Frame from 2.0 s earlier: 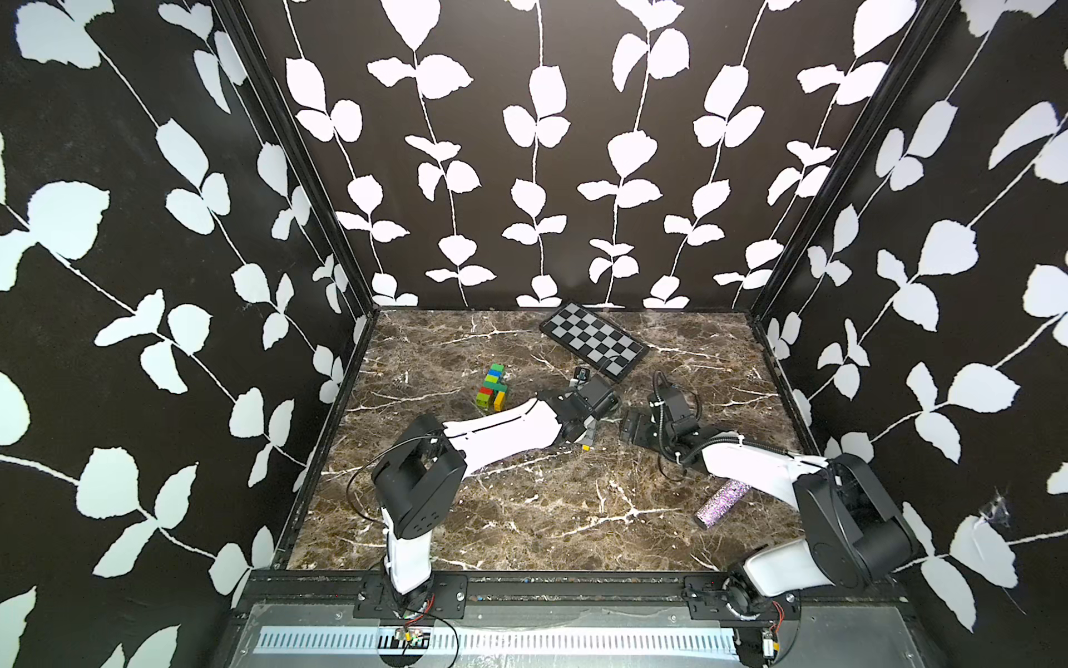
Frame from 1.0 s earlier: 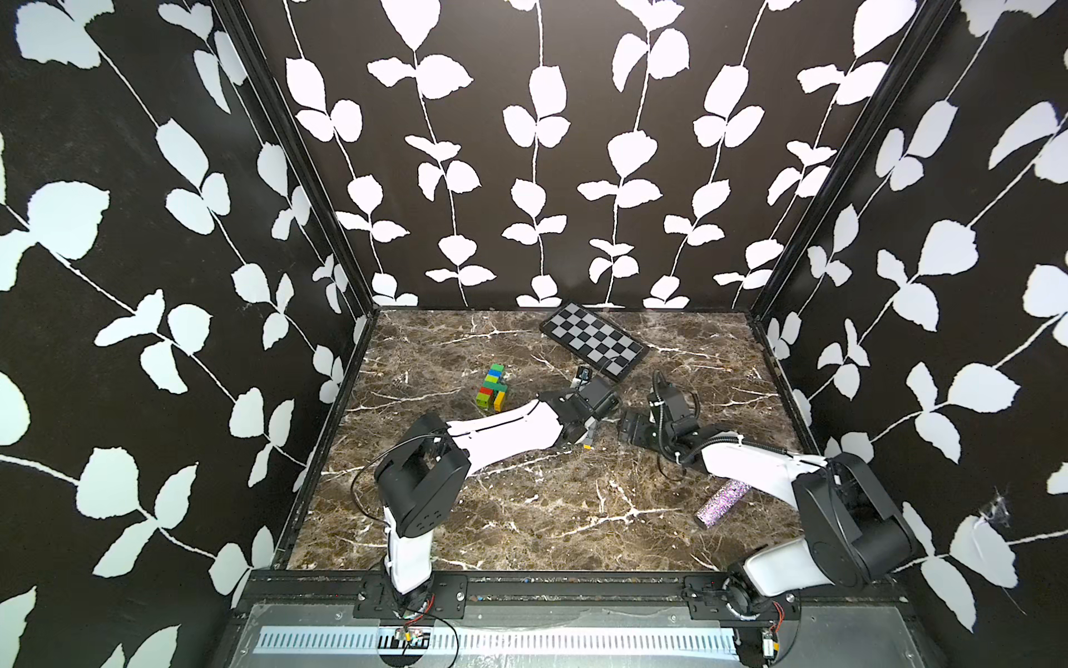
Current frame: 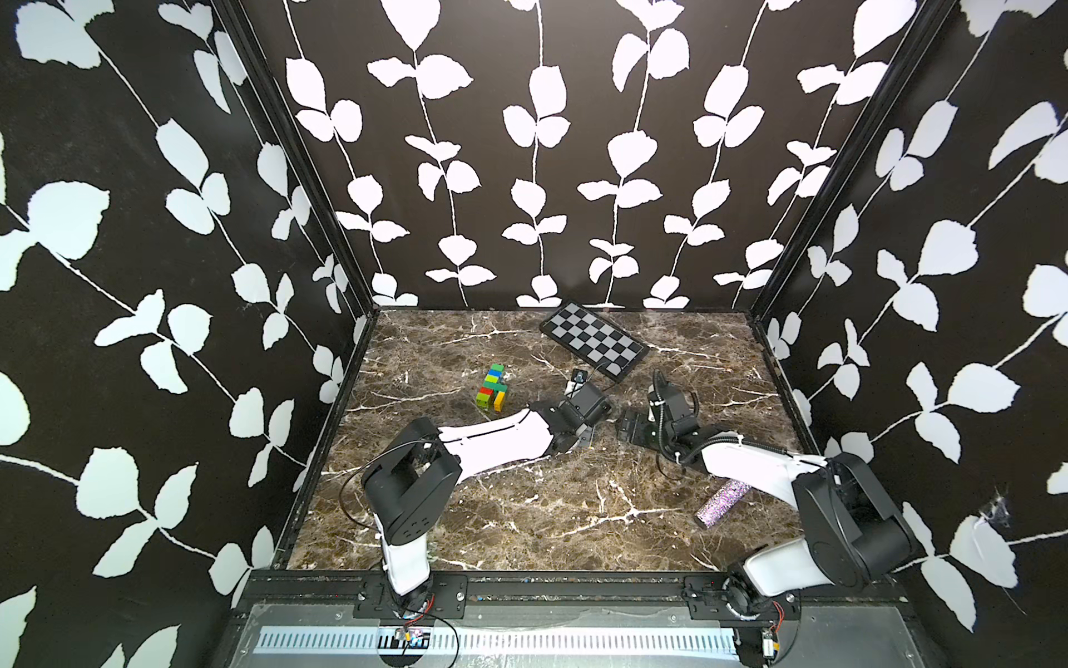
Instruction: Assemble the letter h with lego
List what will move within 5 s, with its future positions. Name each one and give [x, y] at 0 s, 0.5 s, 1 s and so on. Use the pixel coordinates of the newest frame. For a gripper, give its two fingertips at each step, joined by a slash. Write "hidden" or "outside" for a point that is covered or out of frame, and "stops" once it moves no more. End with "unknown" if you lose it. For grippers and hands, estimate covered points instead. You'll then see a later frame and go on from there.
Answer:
left gripper: [581, 428]/[591, 434] [574, 421]/[588, 429] [580, 415]/[595, 424] [581, 413]/[596, 421] [579, 411]/[594, 420] [571, 411]/[586, 423] [532, 448]/[531, 473] [536, 439]/[532, 466] stops
right gripper: [617, 438]/[622, 412] [616, 436]/[621, 412] [616, 436]/[621, 412] [618, 435]/[623, 412] [622, 435]/[625, 411] [629, 436]/[632, 412] [631, 449]/[622, 419] [607, 454]/[604, 424] [594, 446]/[594, 423] [590, 440]/[593, 423] [582, 432]/[587, 420]

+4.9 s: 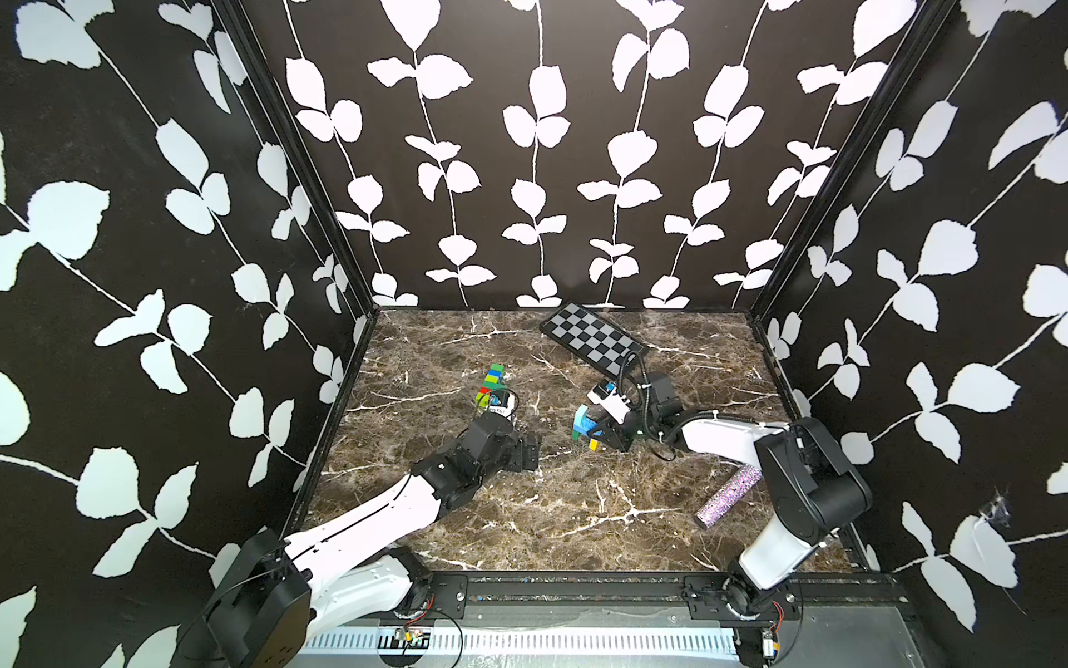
light blue, green and yellow lego assembly: [587, 428] [559, 412] [543, 417] stops
left gripper: [536, 439]/[534, 466] [531, 438]/[529, 464] [531, 438]/[529, 464] [531, 438]/[529, 464] [529, 437]/[528, 464] [498, 434]/[502, 459] [398, 419]/[415, 430] [369, 398]/[397, 400] [376, 425]/[420, 425] [397, 419]/[453, 420] [399, 412]/[454, 412]
right gripper: [587, 436]/[592, 423] [562, 417]/[566, 407] [548, 416]/[553, 406] [545, 413]/[550, 405] [551, 411]/[555, 402] [594, 410]/[597, 396] [708, 419]/[703, 397] [703, 416]/[706, 400] [685, 422]/[713, 415] [684, 423]/[729, 420] [688, 414]/[734, 411]

